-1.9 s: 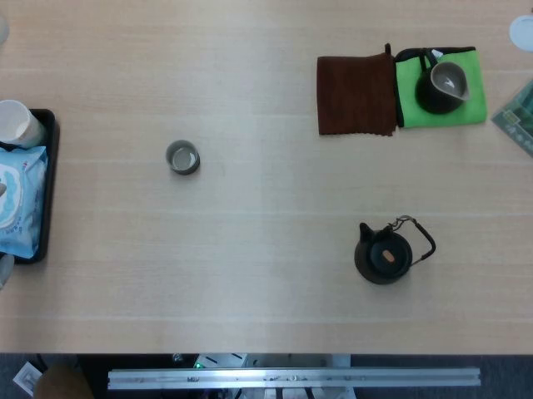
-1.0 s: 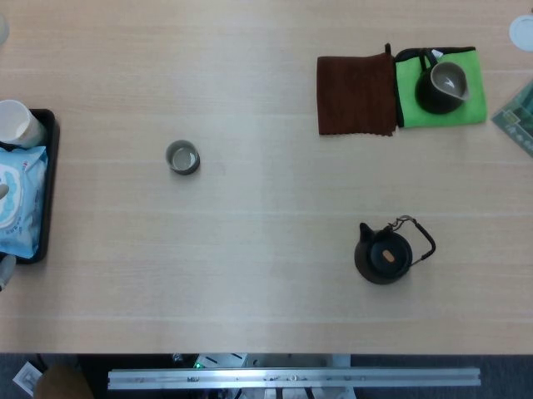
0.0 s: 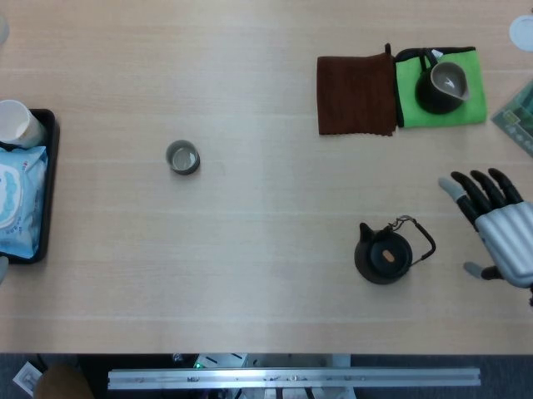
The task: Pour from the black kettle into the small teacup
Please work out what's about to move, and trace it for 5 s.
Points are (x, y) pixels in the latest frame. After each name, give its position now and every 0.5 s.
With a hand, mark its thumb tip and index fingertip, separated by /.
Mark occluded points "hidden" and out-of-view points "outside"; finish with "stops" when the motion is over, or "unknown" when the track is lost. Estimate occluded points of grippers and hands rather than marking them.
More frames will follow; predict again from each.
black kettle: (387, 253) (387, 253) (383, 250) (376, 239) (372, 229) (372, 229) (372, 229) (372, 229) (372, 229) (372, 232) (374, 235)
right robot hand: (466, 265)/(441, 181) (444, 259)/(415, 179) (425, 246)/(396, 167) (410, 214)/(387, 134) (393, 190)/(372, 113) (394, 212)/(374, 144) (385, 227)/(365, 166) (366, 232)/(345, 173) (365, 237)/(343, 180) (378, 251)/(354, 192) (401, 275)/(373, 215)

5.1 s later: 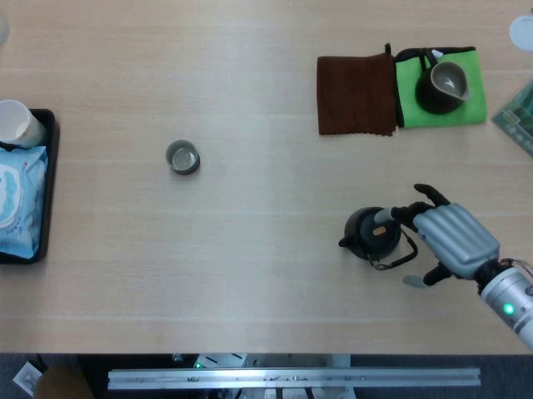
black kettle: (374, 236) (374, 236) (374, 236) (374, 236) (374, 238) (375, 240) (376, 242) (386, 241) (396, 211) (403, 207) (412, 201)
right robot hand: (406, 279)/(376, 219) (406, 288)/(381, 249) (410, 294)/(383, 258) (413, 301)/(385, 261) (413, 304)/(392, 270) (404, 295)/(399, 273) (391, 280)/(400, 261) (391, 264)/(387, 236) (378, 238)/(401, 209) (386, 218)/(419, 198) (399, 201)/(429, 190)

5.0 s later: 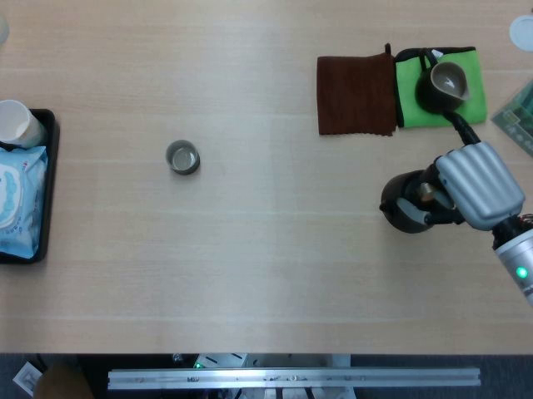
black kettle: (412, 201) (435, 185) (449, 178) (444, 177) (446, 163) (447, 158) (443, 157) (446, 156) stops
small gray teacup: (183, 157) (183, 157) (183, 157) (183, 157) (183, 157) (183, 157) (183, 157) (183, 157) (183, 157) (187, 159) (215, 180)
left robot hand: outside outside (24, 250)/(26, 182) (76, 234)/(91, 168) (137, 220)/(159, 157) (163, 202)/(187, 145) (165, 180)/(181, 131) (171, 178)/(184, 132) (178, 176)/(189, 136) (183, 175)/(193, 139) (209, 197)/(222, 159)
right robot hand: (399, 201)/(429, 190) (420, 186)/(444, 182) (431, 177)/(455, 177) (431, 173)/(456, 171) (433, 157)/(461, 156) (433, 151)/(462, 151) (430, 150)/(457, 150) (433, 150)/(461, 149) stops

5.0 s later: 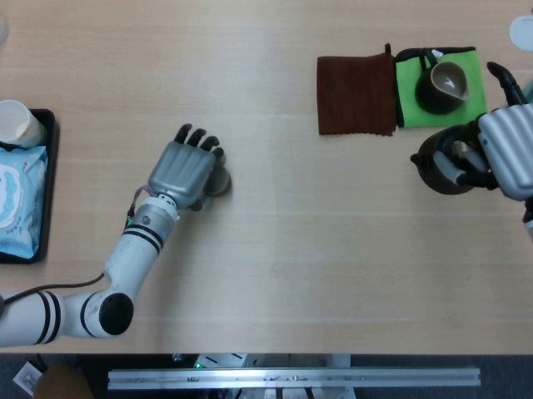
black kettle: (448, 160) (446, 162) (450, 162) (451, 162) (441, 167) (410, 171) (377, 175) (341, 178) (316, 177) (302, 175) (295, 173)
small gray teacup: (215, 180) (249, 199) (258, 203) stops
left robot hand: (209, 197)/(222, 159) (241, 216)/(259, 179) (250, 220)/(268, 183) (249, 220)/(268, 175) (236, 212)/(262, 151) (152, 172)/(166, 102) (87, 157)/(92, 81) (53, 164)/(53, 86) (41, 169)/(40, 89) (38, 171)/(34, 91) (36, 173)/(32, 92)
right robot hand: (436, 153)/(464, 152) (434, 155)/(463, 155) (437, 155)/(467, 155) (438, 156)/(467, 155) (428, 162)/(456, 160) (395, 169)/(418, 164) (360, 175)/(380, 169) (322, 180)/(340, 173) (293, 181)/(309, 174) (276, 185)/(289, 177) (269, 187)/(279, 178)

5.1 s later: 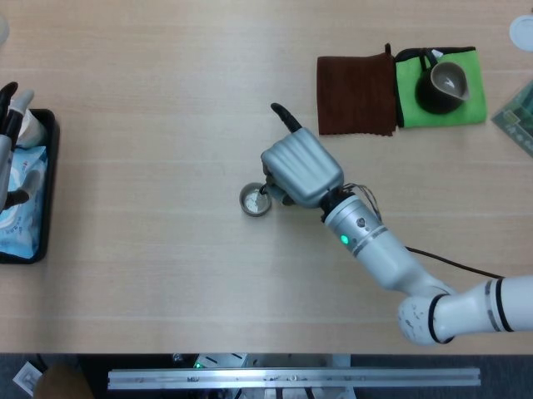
black kettle: (294, 172) (292, 168) (294, 166) (296, 165) (295, 168) (296, 174) (316, 177) (353, 181) (374, 187) (378, 195) (378, 195)
left robot hand: (36, 173)/(32, 92) (32, 173)/(27, 94) (31, 174)/(25, 94) (32, 174)/(26, 94) (34, 174)/(28, 95) (36, 175)/(30, 95) (40, 175)/(35, 95) (44, 176)/(40, 97) (46, 177)/(42, 98) stops
right robot hand: (267, 187)/(277, 178) (264, 187)/(272, 178) (264, 187)/(271, 177) (266, 187)/(272, 177) (266, 188)/(274, 178) (270, 188)/(282, 179) (294, 184)/(309, 176) (335, 183)/(351, 176) (357, 190)/(374, 183) (364, 199)/(377, 191) (368, 209)/(372, 184)

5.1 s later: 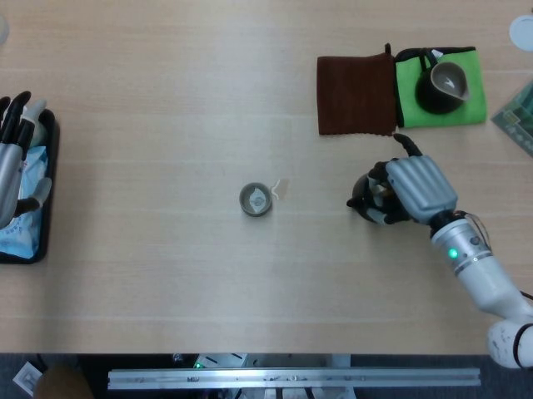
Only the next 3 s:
left robot hand: (47, 180)/(44, 101) (45, 180)/(42, 102) (43, 180)/(39, 103) (43, 179)/(39, 101) (37, 179)/(32, 100) (30, 185)/(19, 106) (22, 208)/(11, 131)
right robot hand: (369, 211)/(371, 183) (372, 214)/(371, 176) (375, 212)/(369, 170) (379, 213)/(362, 161) (404, 206)/(381, 124) (466, 194)/(456, 104) outside

